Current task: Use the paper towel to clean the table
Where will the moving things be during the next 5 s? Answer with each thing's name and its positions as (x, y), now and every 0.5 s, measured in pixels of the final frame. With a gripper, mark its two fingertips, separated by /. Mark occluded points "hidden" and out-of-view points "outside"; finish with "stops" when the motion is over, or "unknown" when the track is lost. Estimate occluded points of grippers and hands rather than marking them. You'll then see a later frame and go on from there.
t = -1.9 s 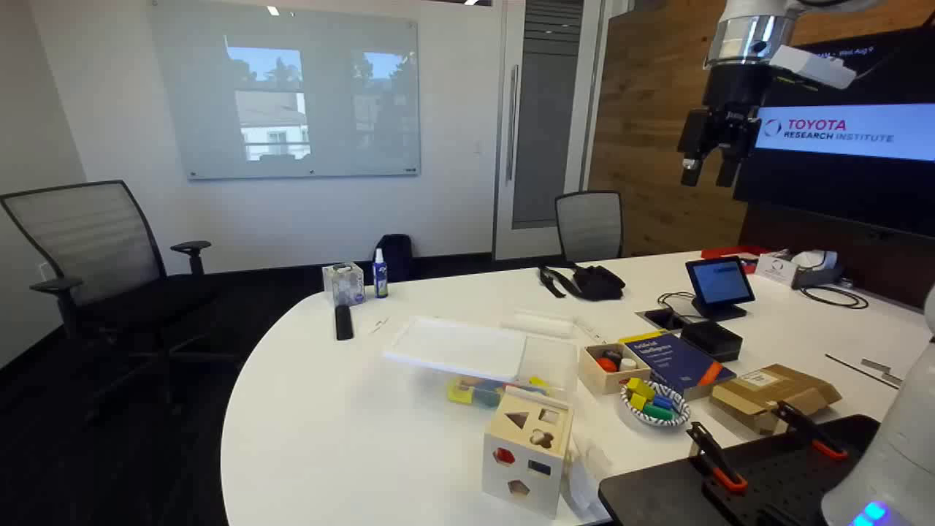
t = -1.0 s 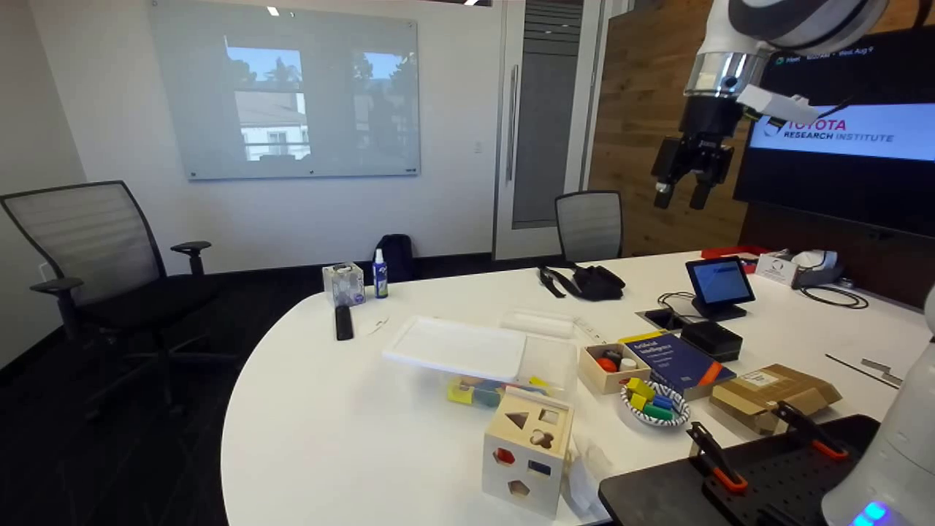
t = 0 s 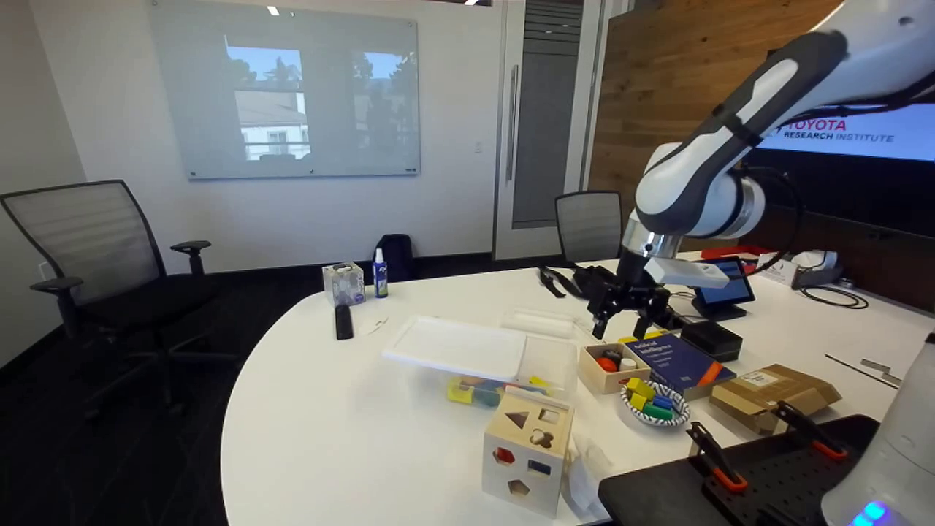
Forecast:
white paper towel: (589, 478) (589, 478) (589, 478) (589, 478) (589, 478) (589, 478) (595, 476) (613, 469) (628, 446) (632, 432) (629, 426)
gripper: (635, 337)/(598, 336) (637, 388)/(598, 383) (637, 424)/(596, 417) (622, 440)/(582, 434) (611, 454)/(573, 446) (597, 459)/(580, 455) (591, 454)/(589, 454) (620, 444)/(618, 443) (631, 410)/(629, 409) (629, 385)/(627, 385) (607, 381)/(605, 381)

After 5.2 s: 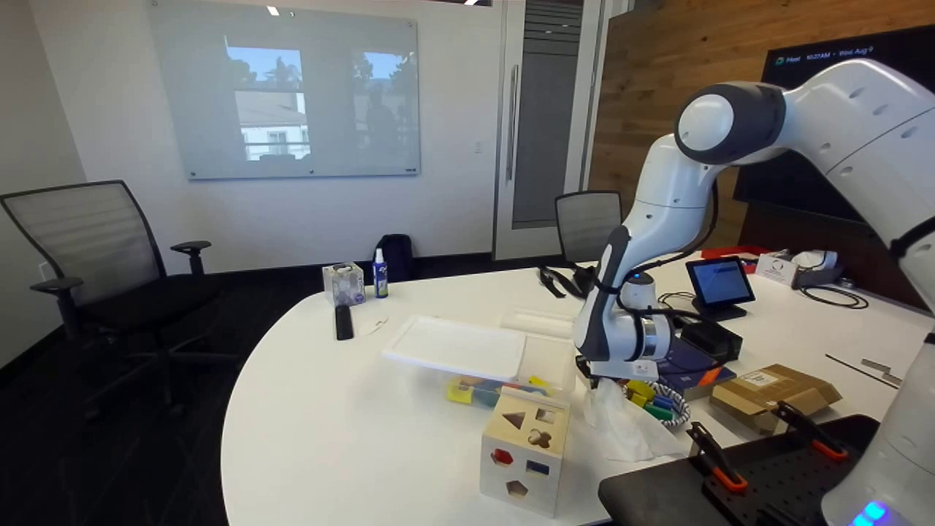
white paper towel: (627, 425) (629, 433) (628, 442) (621, 435) (612, 427) (618, 437) (624, 444) (622, 436) (615, 427) (619, 432) (623, 438)
gripper: (597, 385)/(595, 385) (593, 399)/(592, 399) (620, 405)/(618, 404) (608, 391)/(605, 391) (584, 385)/(582, 385) (590, 401)/(588, 401) (609, 411)/(607, 411) (609, 392)/(607, 391) (583, 378)/(581, 377) (580, 394)/(578, 393) (602, 410)/(600, 410)

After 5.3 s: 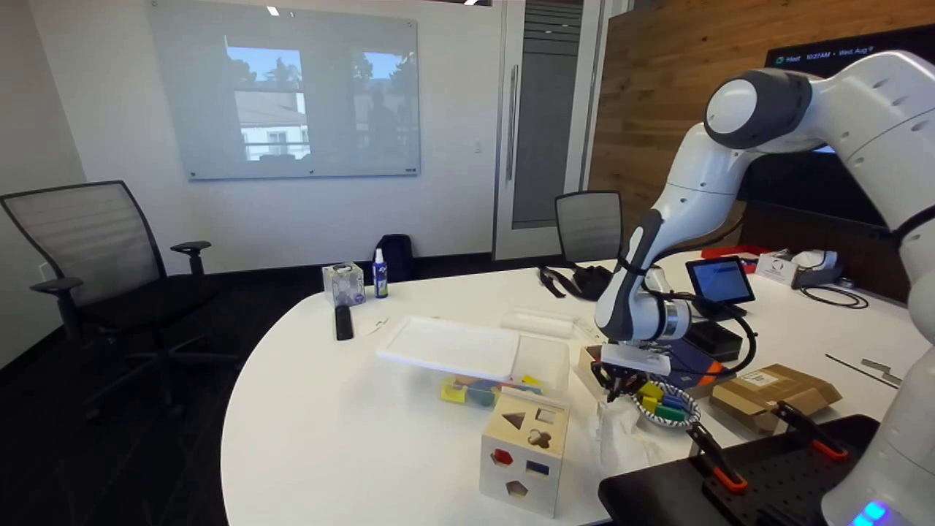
white paper towel: (625, 441) (620, 433) (614, 430) (615, 436) (614, 442) (613, 447) (612, 452) stops
gripper: (613, 401)/(611, 400) (604, 388)/(602, 388) (584, 384)/(582, 383) (585, 395)/(583, 395) (577, 408)/(576, 407) (576, 425)/(574, 424) (581, 431)/(575, 430) (591, 422)/(567, 415) (592, 403)/(565, 393) (617, 381)/(583, 371) (634, 341)/(596, 335)

